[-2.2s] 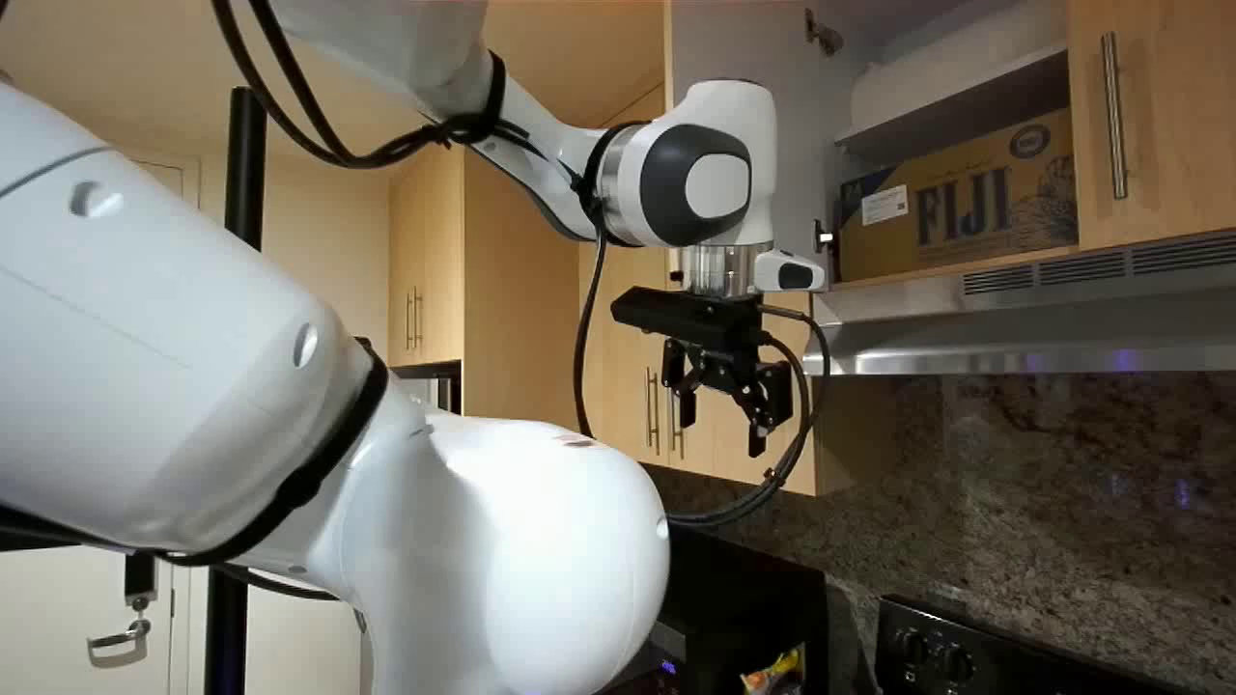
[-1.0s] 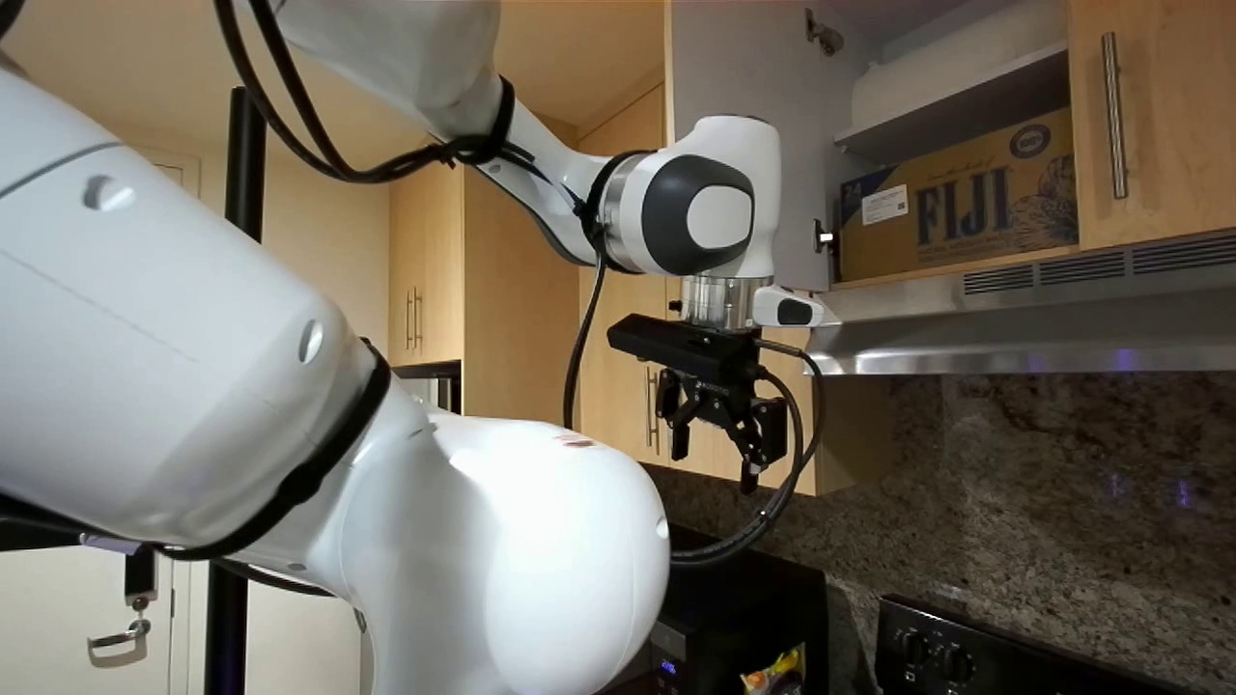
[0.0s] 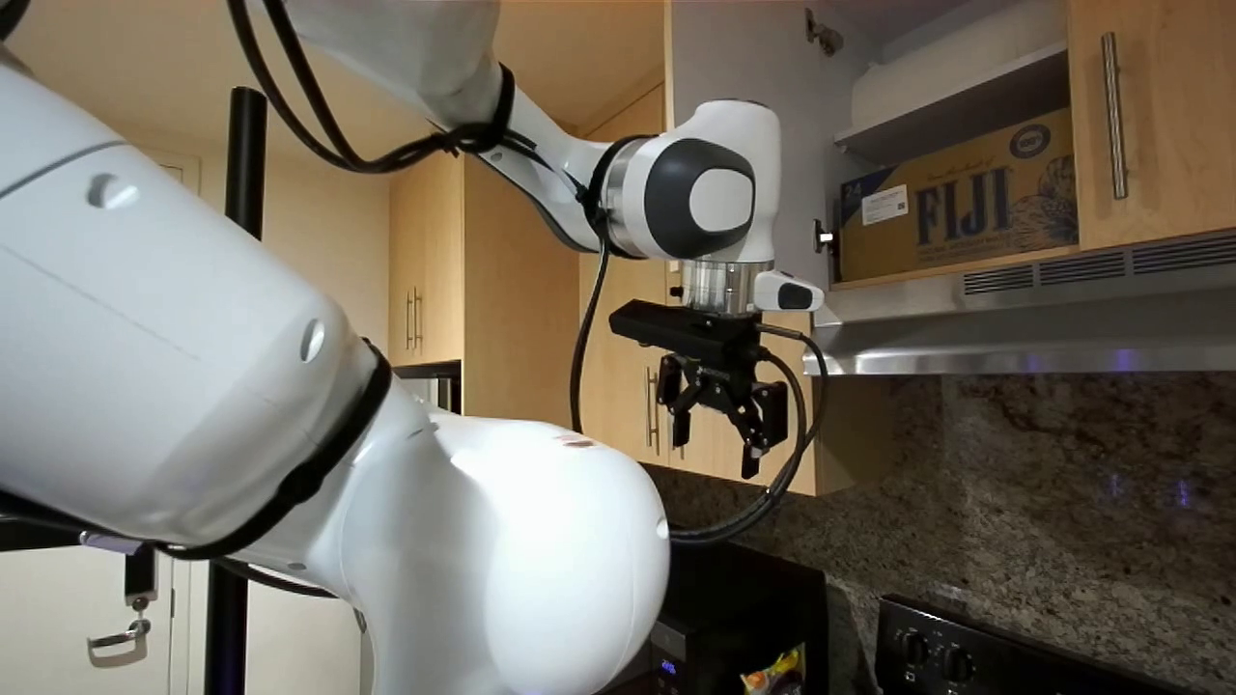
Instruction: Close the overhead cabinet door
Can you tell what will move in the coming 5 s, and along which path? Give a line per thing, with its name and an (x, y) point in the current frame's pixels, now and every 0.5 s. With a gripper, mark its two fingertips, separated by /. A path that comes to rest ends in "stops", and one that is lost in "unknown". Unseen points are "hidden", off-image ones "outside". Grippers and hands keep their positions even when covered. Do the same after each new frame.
gripper: (748, 476)/(685, 448) (708, 381)/(654, 373) (666, 282)/(626, 293) (648, 222)/(618, 245) (651, 171)/(624, 196) (658, 159)/(635, 185) (669, 163)/(650, 182) (672, 167)/(664, 182) (666, 153)/(667, 166) (675, 160)/(677, 173) (701, 163)/(708, 176)

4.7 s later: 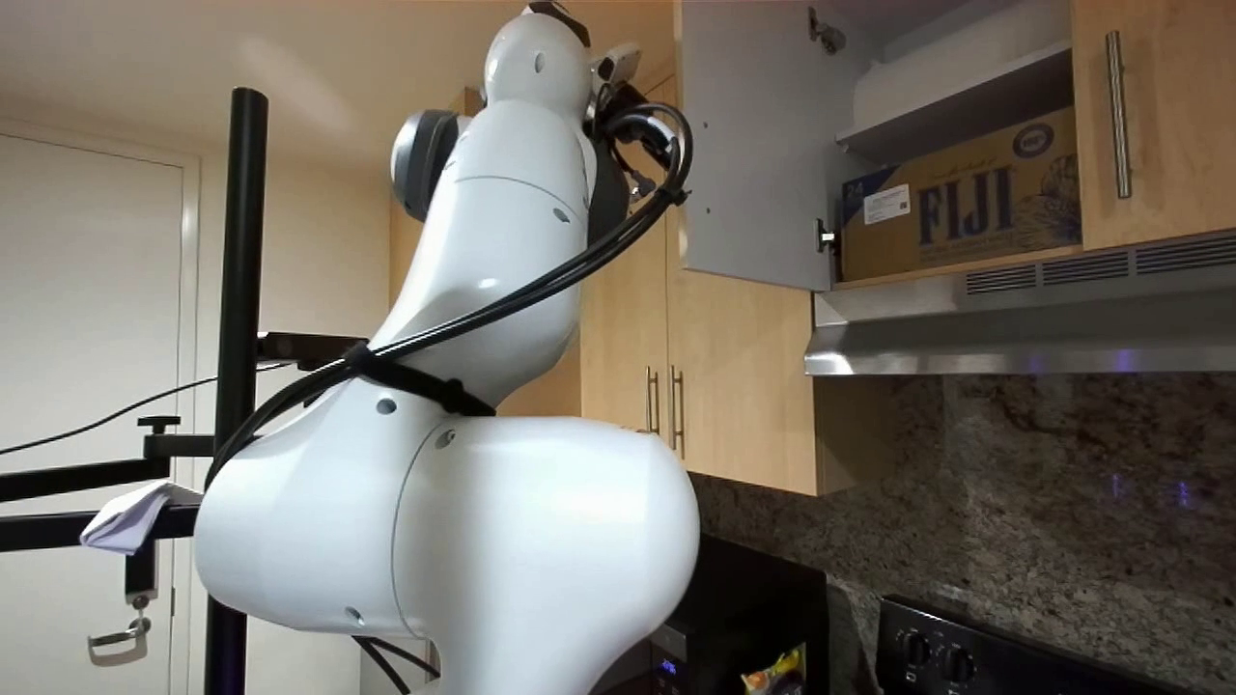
wooden cabinet door: (755, 135) (762, 134) (768, 133) (775, 131) (778, 131) (781, 131) (793, 129) (816, 127) (844, 126) (867, 126) (891, 126)
gripper: (689, 164)/(694, 177) (710, 160)/(719, 172) (729, 147)/(743, 160) (728, 145)/(744, 160) (730, 151)/(753, 168) (731, 154)/(754, 170) (755, 177)/(781, 195) (770, 178)/(805, 199) (804, 179)/(849, 197) (835, 205)/(880, 219) (848, 228)/(886, 229)

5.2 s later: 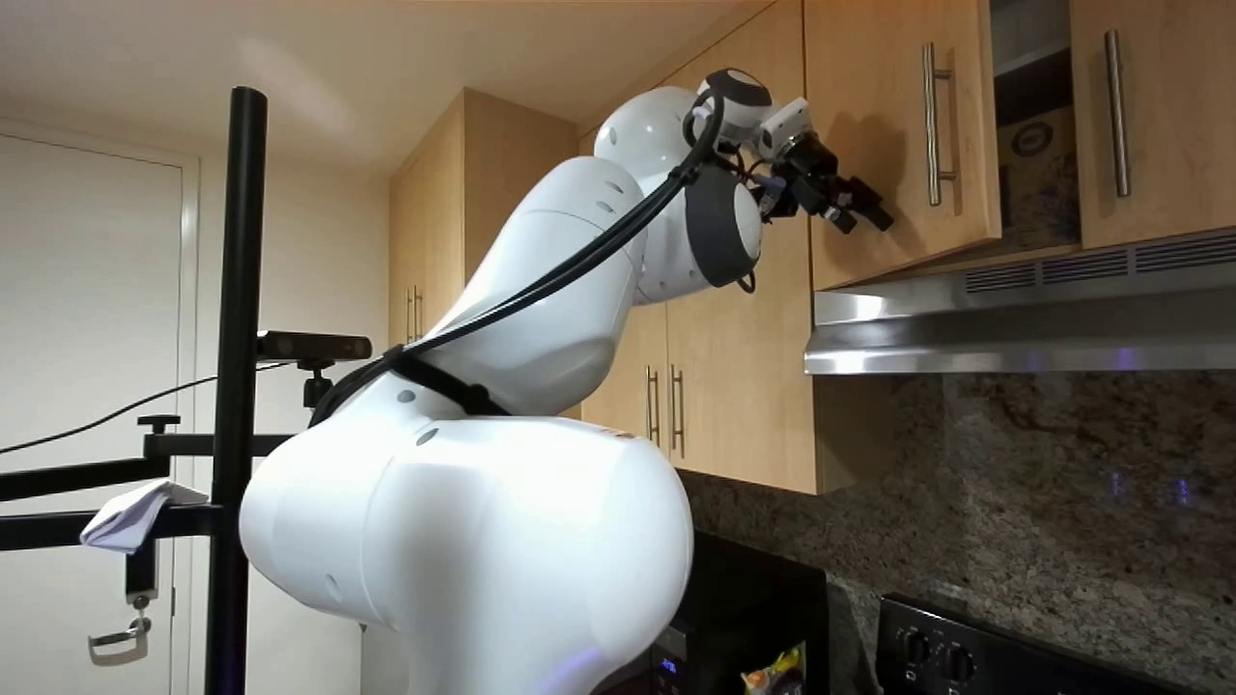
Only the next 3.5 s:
wooden cabinet door: (900, 126) (914, 127) (926, 128) (934, 130) stops
gripper: (855, 228)/(890, 224) (867, 237)/(900, 223) (871, 250)/(904, 229) (879, 248)/(909, 224) (848, 232)/(882, 213) (755, 186)/(793, 188) (713, 199)/(752, 222) (706, 197)/(739, 233)

